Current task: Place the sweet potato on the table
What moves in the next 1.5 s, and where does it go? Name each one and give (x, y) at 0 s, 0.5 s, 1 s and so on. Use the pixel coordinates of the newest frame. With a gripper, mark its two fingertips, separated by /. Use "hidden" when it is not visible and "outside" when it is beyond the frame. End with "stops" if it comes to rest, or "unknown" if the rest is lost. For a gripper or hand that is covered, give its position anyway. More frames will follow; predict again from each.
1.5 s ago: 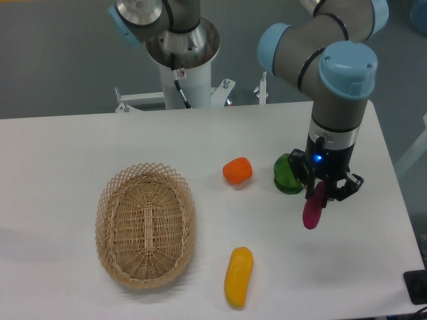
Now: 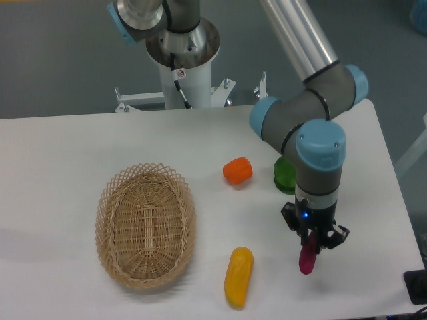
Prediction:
purple sweet potato: (309, 253) (302, 254) stops
black robot gripper: (302, 243)/(319, 251) (298, 243)/(313, 251) (294, 242)/(310, 251) (291, 233)/(327, 257)

